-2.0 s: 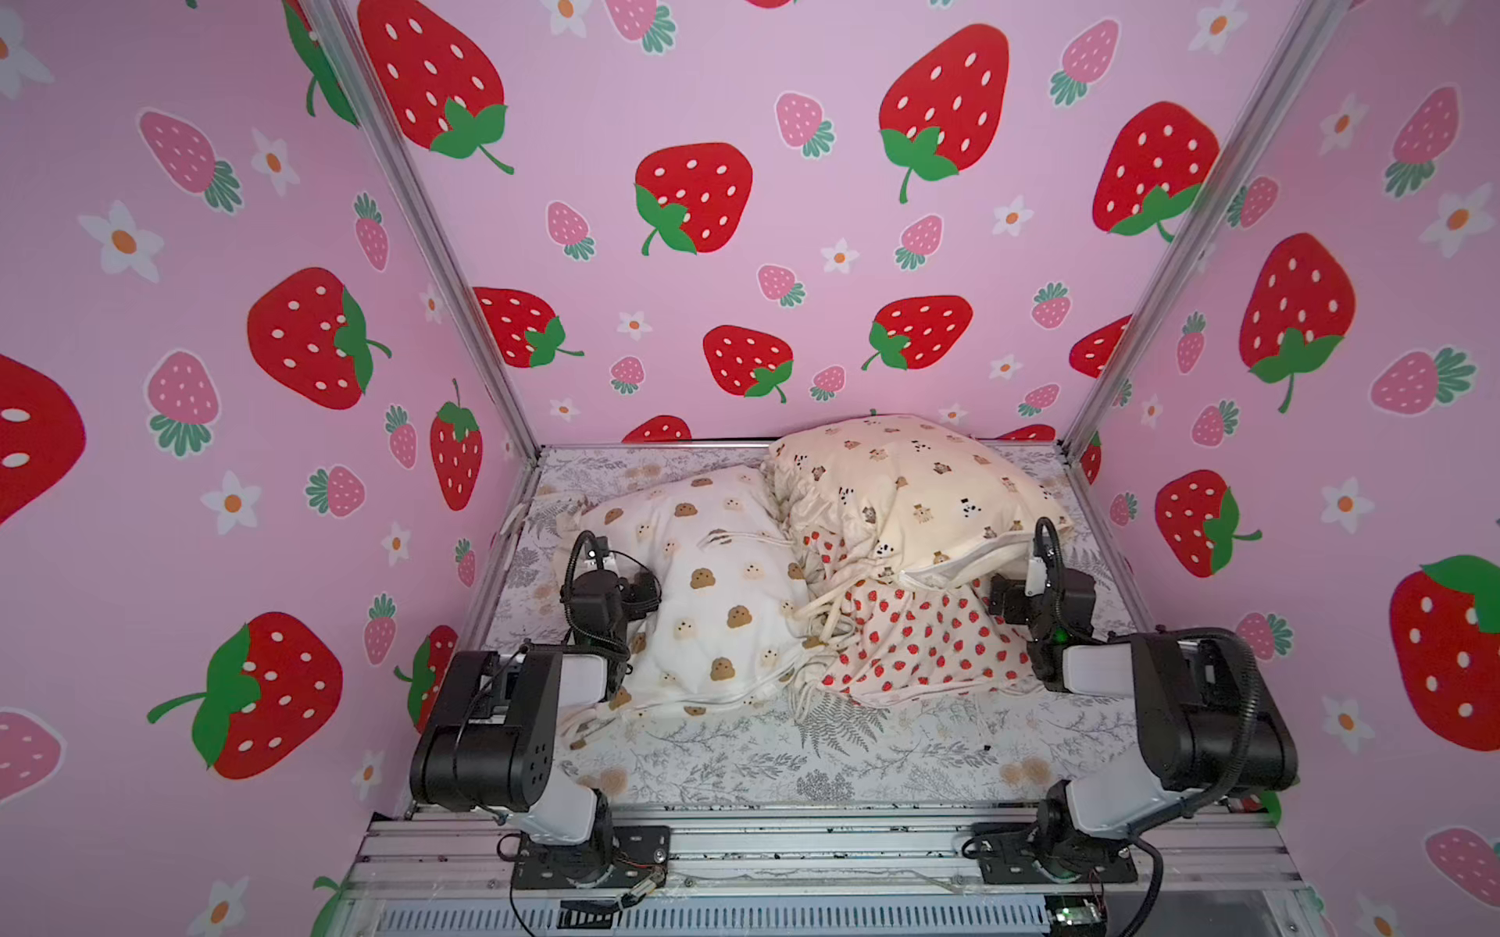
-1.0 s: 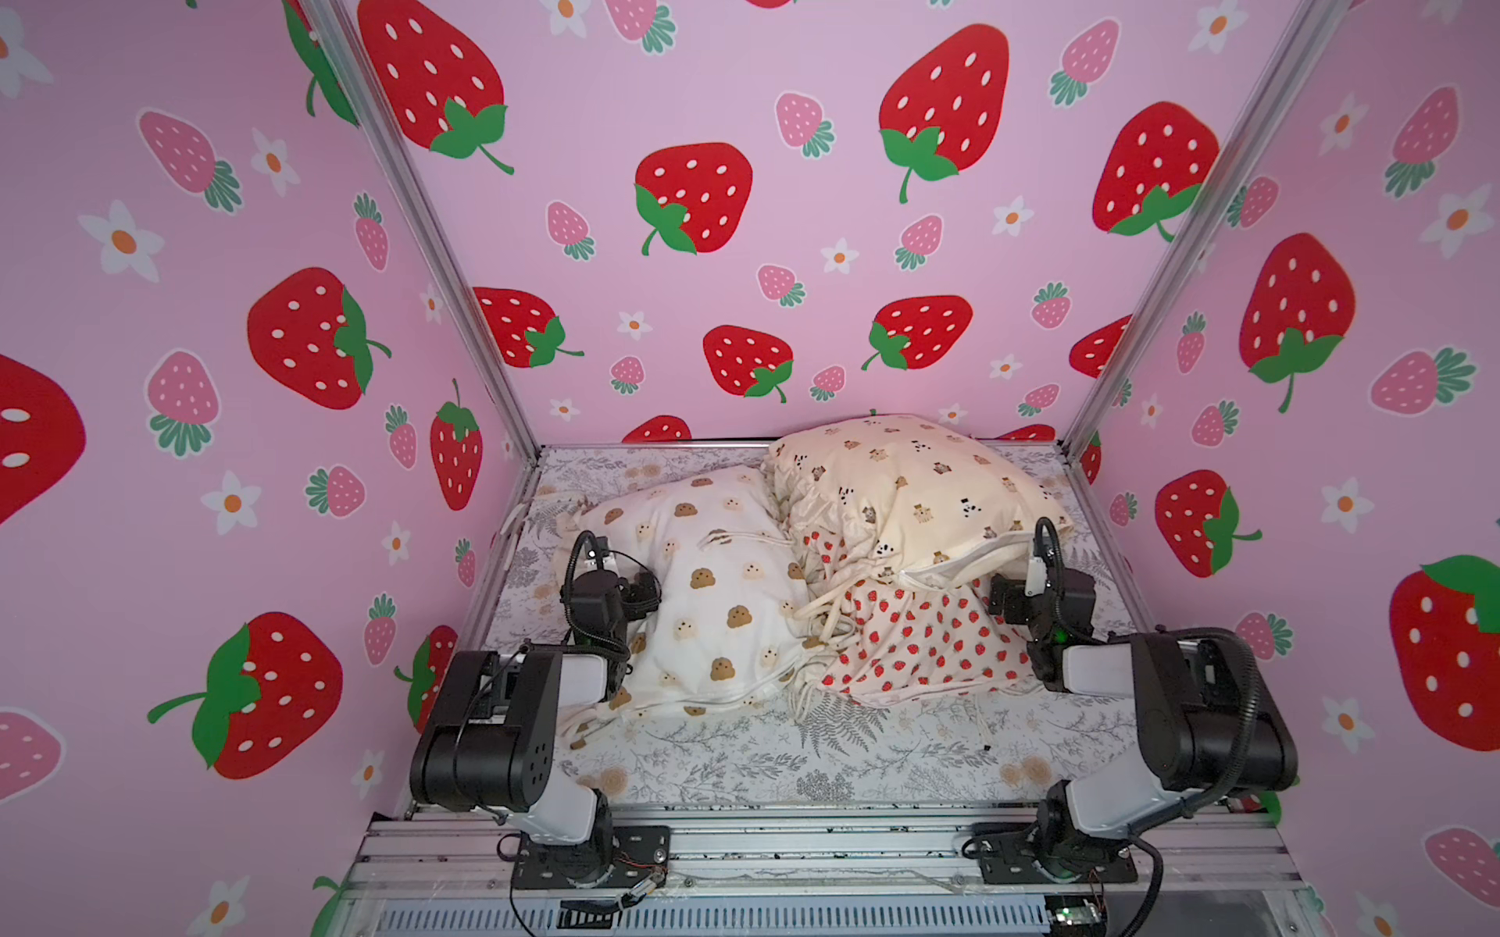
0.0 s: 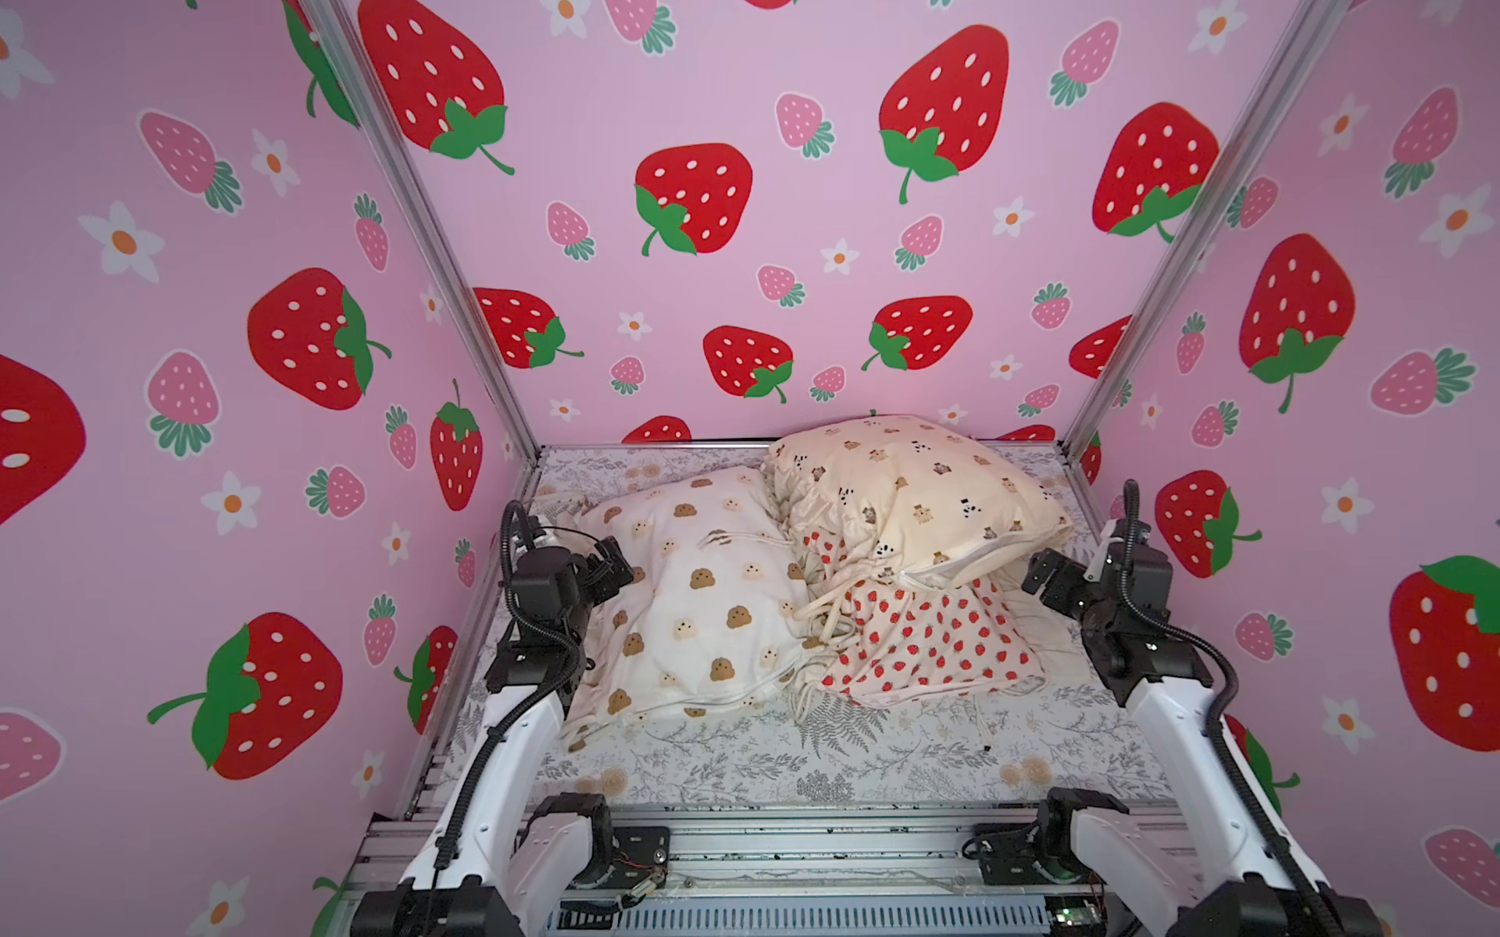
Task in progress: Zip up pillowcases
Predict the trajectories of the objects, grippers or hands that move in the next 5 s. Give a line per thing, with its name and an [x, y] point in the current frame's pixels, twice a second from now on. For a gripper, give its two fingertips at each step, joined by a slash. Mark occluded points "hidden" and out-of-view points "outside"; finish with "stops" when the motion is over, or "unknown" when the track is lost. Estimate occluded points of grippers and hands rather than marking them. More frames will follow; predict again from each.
white pillow with brown bear print: [691, 593] [691, 593] [691, 593] [691, 593] [687, 586] [681, 577] stops
robot's left gripper: [560, 570]/[612, 541] [573, 615]/[622, 577] [586, 699]/[635, 657] [597, 729]/[636, 690] [606, 707]/[626, 687] [619, 682]/[623, 677] [622, 678]/[626, 675] [628, 670]/[631, 666] [654, 681]/[657, 678] [692, 676]/[695, 673] [692, 665]/[694, 662]
robot's right gripper: [1035, 555]/[1089, 585] [902, 569]/[954, 578] [772, 635]/[824, 615] [738, 644]/[789, 624] [737, 631]/[787, 612] [725, 604]/[772, 584] [725, 607]/[773, 583] [706, 658]/[747, 629] [717, 653]/[750, 633] [726, 611]/[754, 598] [739, 610]/[779, 589]

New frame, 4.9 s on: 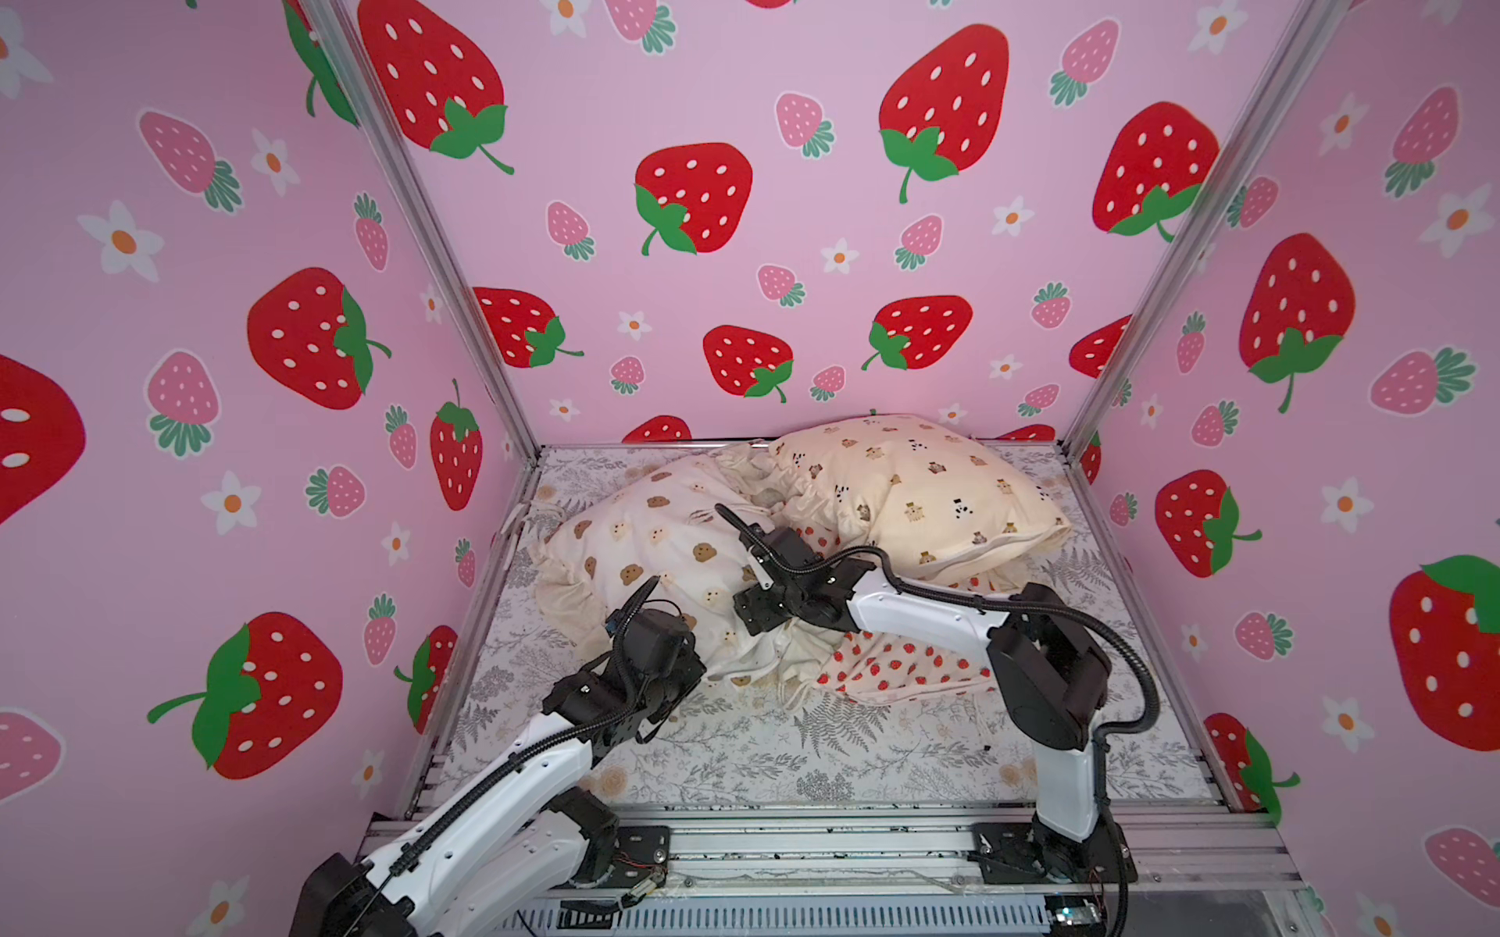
robot's left gripper: [692, 666]/[694, 663] [687, 674]/[695, 664] [647, 707]/[670, 677] [663, 688]/[669, 679] [677, 677]/[678, 673] stops
robot's right gripper: [737, 609]/[773, 590] [729, 649]/[767, 622] [724, 674]/[761, 644] [714, 714]/[740, 687] [709, 718]/[729, 702] [696, 718]/[716, 702] [697, 712]/[712, 700] [700, 705]/[711, 696] [701, 703]/[710, 697] stops

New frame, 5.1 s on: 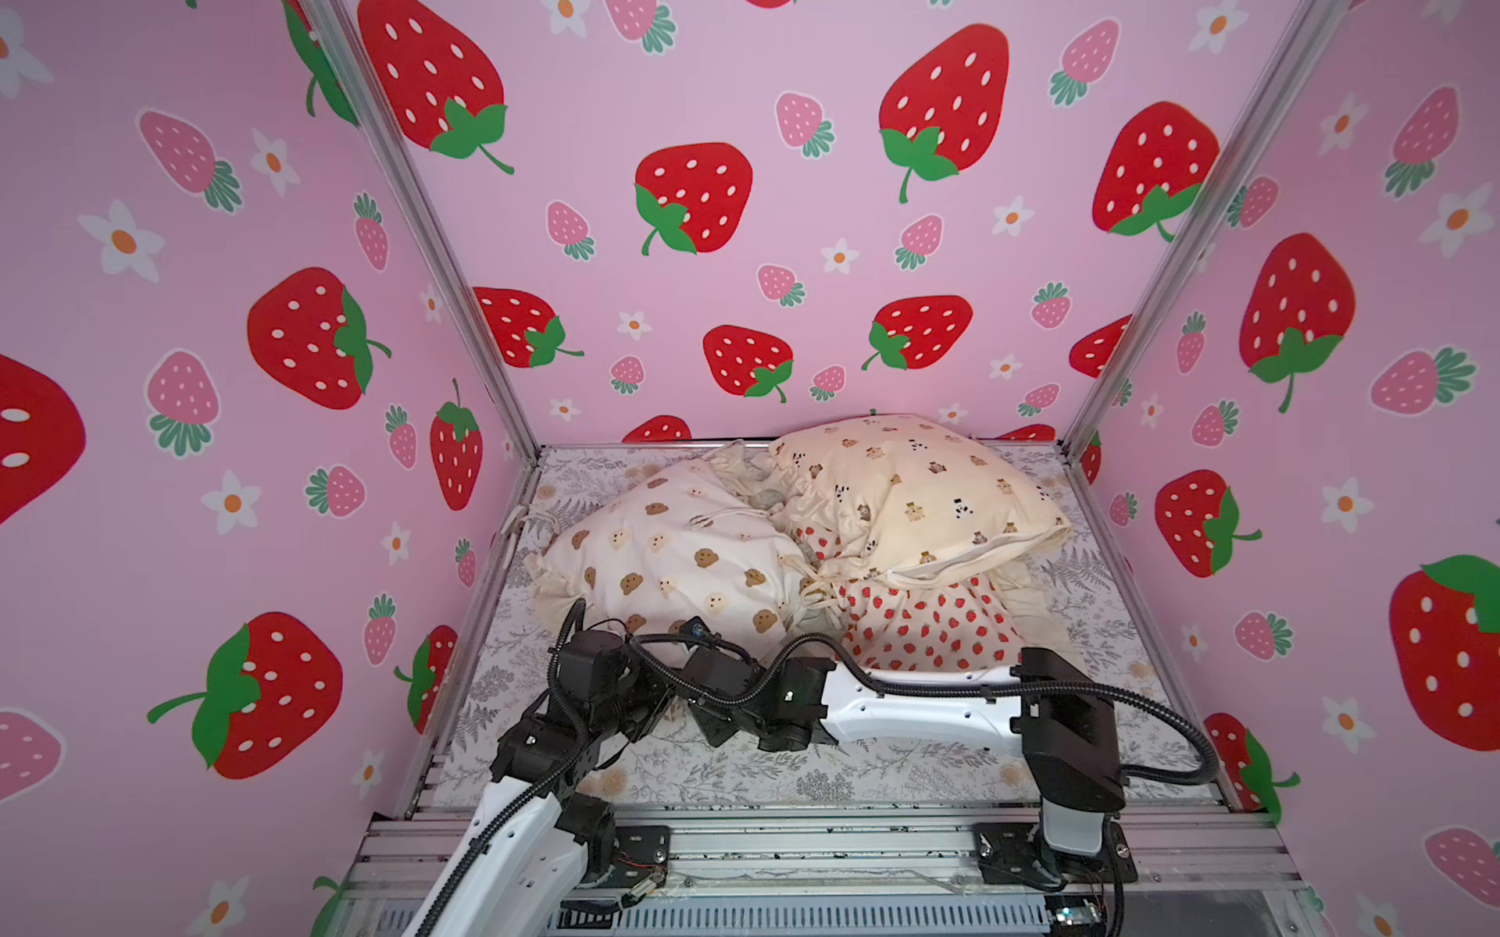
white pillow with brown bear print: [677, 572] [675, 569] [667, 569] [653, 567] [642, 569] [634, 573] [628, 575] [618, 581] stops
robot's left gripper: [682, 676]/[683, 673] [668, 669]/[671, 666] [639, 661]/[641, 658] [599, 651]/[600, 648] [554, 639]/[554, 635] [527, 644]/[528, 639] [518, 646]/[519, 642] [525, 663]/[531, 638] [505, 673]/[532, 617] [501, 652]/[545, 596] [551, 643]/[600, 599]
robot's right gripper: [708, 694]/[708, 694] [715, 693]/[715, 693] [708, 679]/[708, 679] [719, 655]/[719, 655] [730, 642]/[730, 642] [750, 646]/[750, 646] [754, 626]/[754, 626] [745, 600]/[749, 599] [738, 579]/[764, 569] [748, 570]/[788, 556] [778, 558]/[823, 544]

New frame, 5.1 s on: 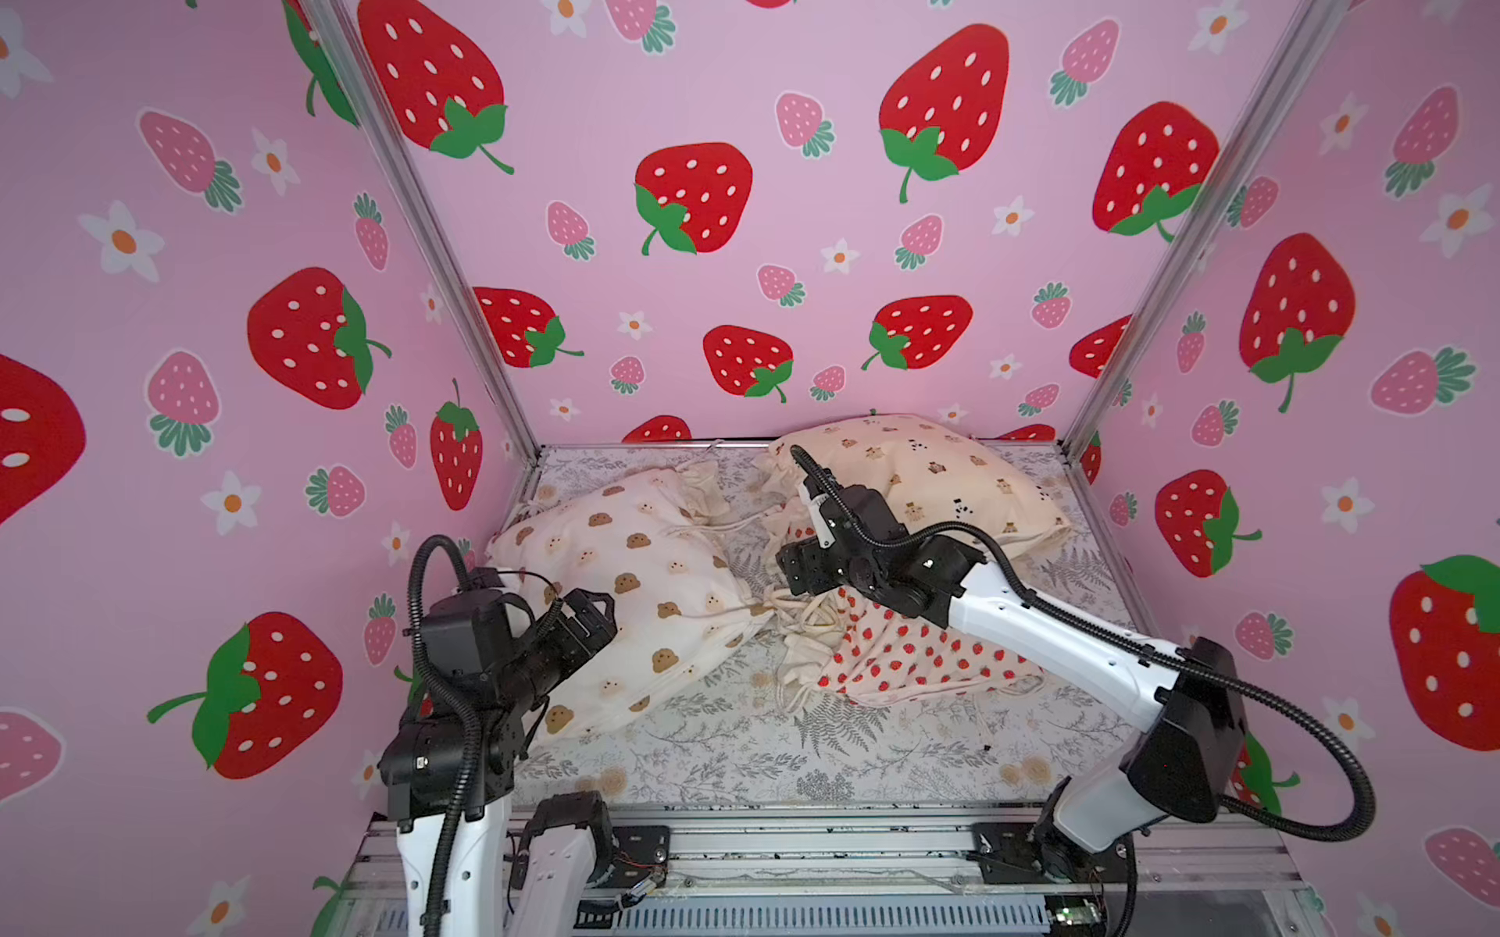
cream pillow with panda print: [912, 499] [912, 499] [912, 499] [912, 499] [912, 497] [912, 495] [909, 490] [906, 483] [896, 476] [886, 486] [881, 496]
robot's left gripper: [562, 640]/[612, 598] [654, 611]/[715, 597] [747, 608]/[806, 614] [799, 599]/[846, 611] [834, 582]/[877, 597] [846, 569]/[879, 579] [870, 567]/[876, 568] [869, 533]/[871, 534] [857, 492]/[860, 493] [822, 518]/[825, 518] [833, 539]/[836, 539]
robot's right gripper: [780, 557]/[825, 544] [799, 562]/[848, 550] [846, 576]/[899, 566] [879, 583]/[931, 578] [904, 587]/[953, 589] [912, 587]/[960, 591] [932, 567]/[981, 580] [932, 531]/[983, 553] [884, 491]/[929, 509] [888, 511]/[935, 524] [872, 530]/[913, 544]

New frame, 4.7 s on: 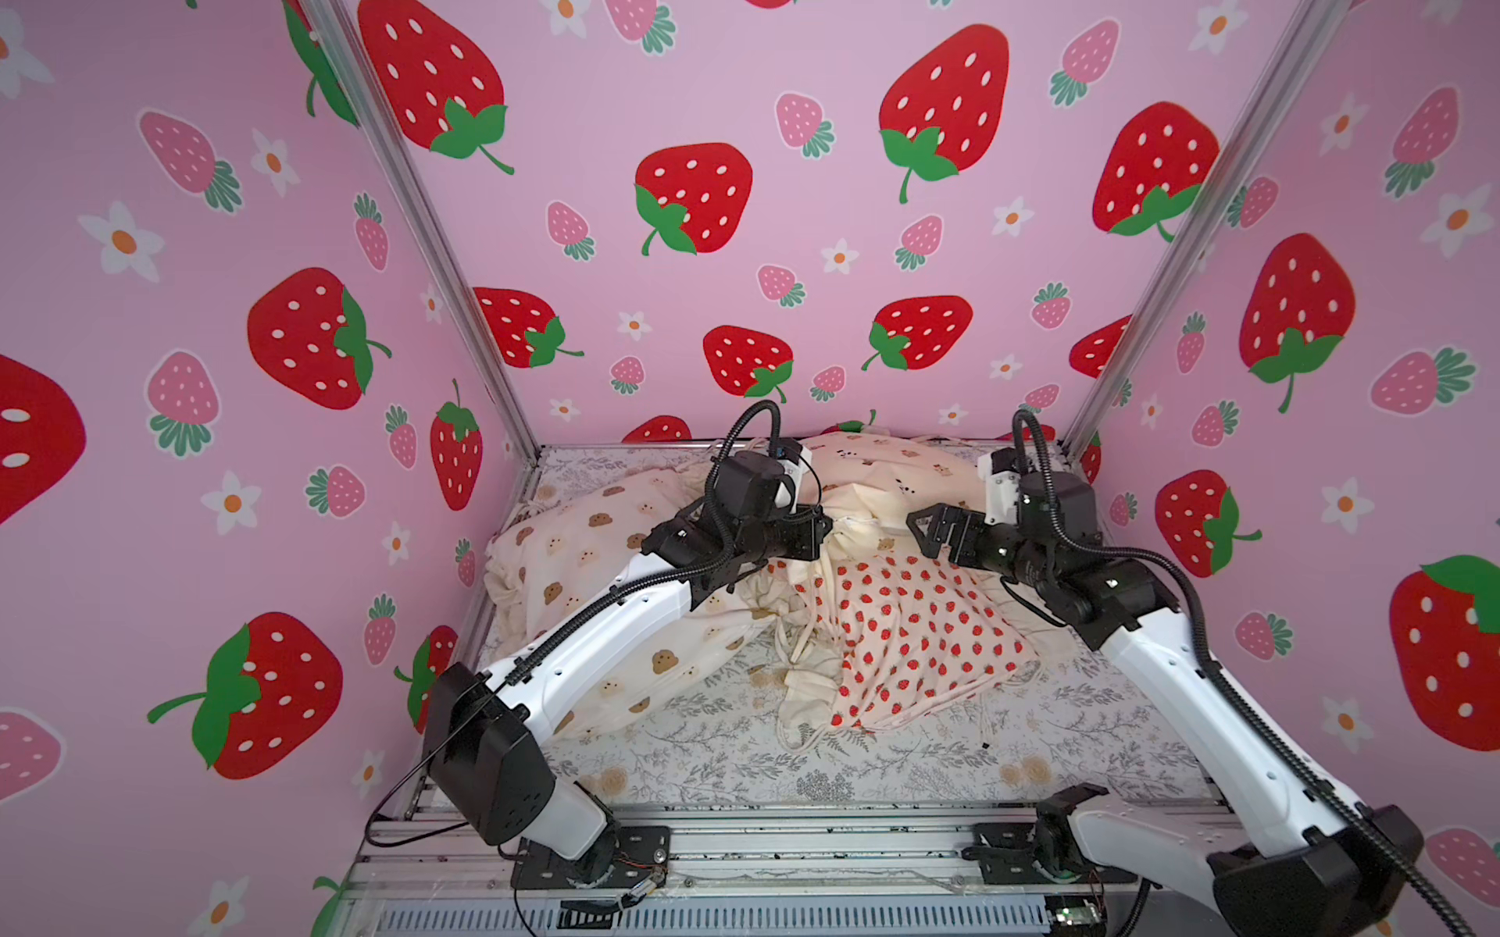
robot's left gripper: [829, 523]/[832, 524] [829, 548]/[832, 548] [824, 560]/[826, 560] [828, 565]/[831, 566] [828, 583]/[830, 584] stops
robot's right gripper: [907, 518]/[954, 531] [854, 539]/[891, 556] [847, 526]/[882, 545] [841, 518]/[875, 537] [880, 581]/[913, 579] [858, 605]/[875, 600] [853, 584]/[867, 586] [843, 584]/[853, 587] stops

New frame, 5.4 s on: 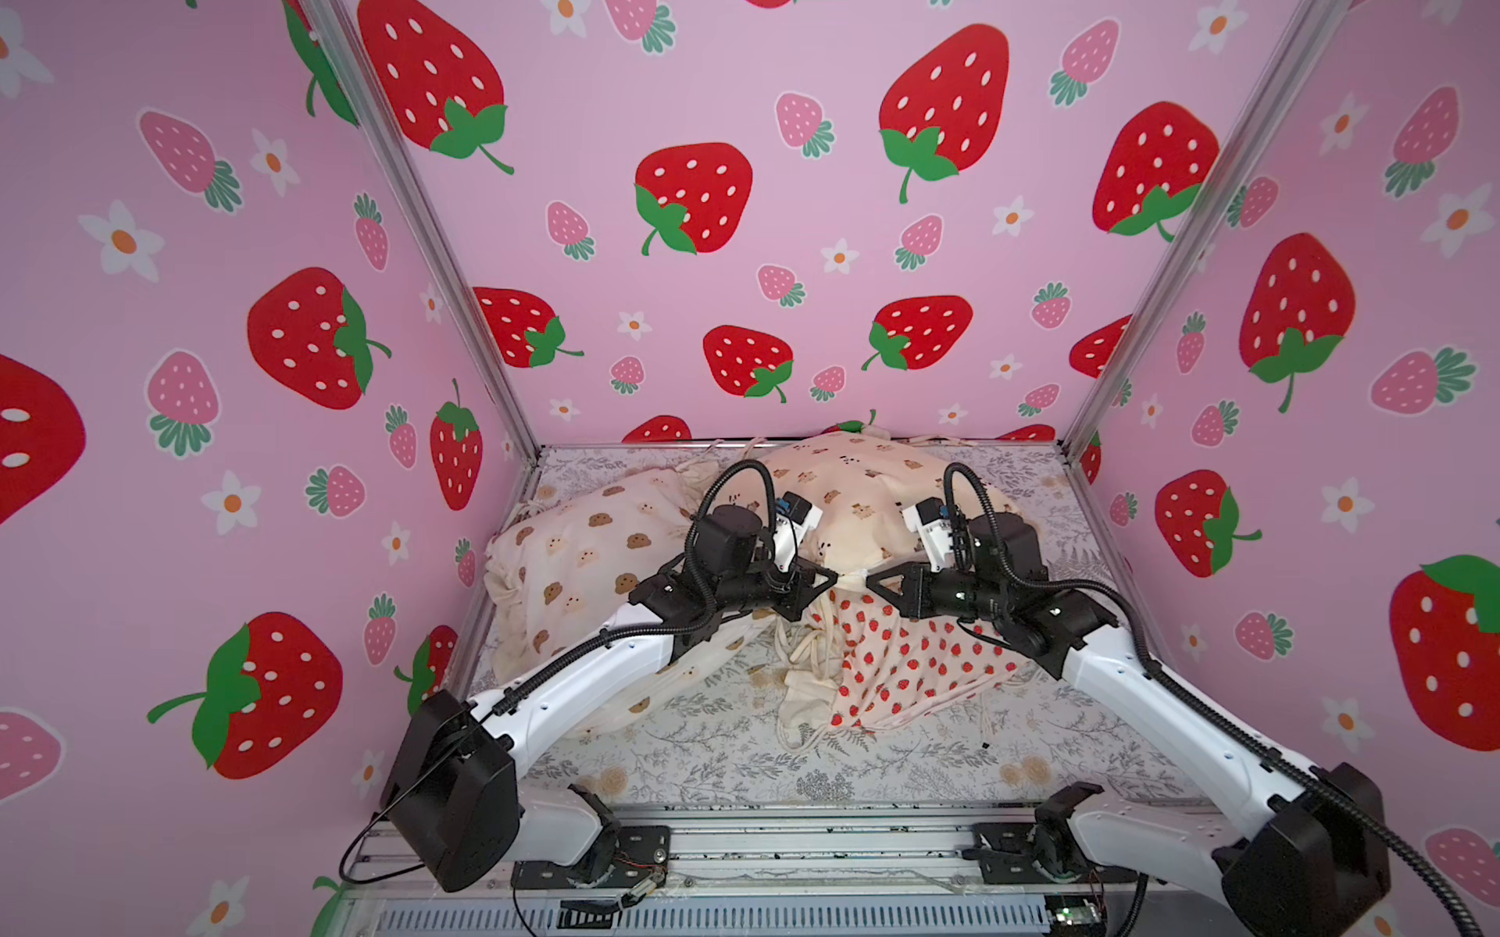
cream pillow with panda print: [874, 508] [870, 504] [865, 501] [860, 499] [858, 497] [856, 497] [853, 497] stops
robot's left gripper: [832, 575]/[835, 577] [819, 568]/[822, 569] [806, 563]/[808, 564] [794, 555]/[797, 556] [788, 552]/[790, 552] [771, 546]/[773, 545] [771, 550]/[774, 550] [764, 548]/[766, 548] stops
robot's right gripper: [869, 582]/[869, 582] [894, 571]/[894, 571] [920, 560]/[920, 560] [948, 546]/[948, 546] [974, 532]/[974, 532] [1005, 521]/[1005, 521] [946, 545]/[958, 548] [923, 534]/[931, 535] [918, 532]/[922, 533] [924, 532]/[924, 532] [951, 533]/[951, 533]

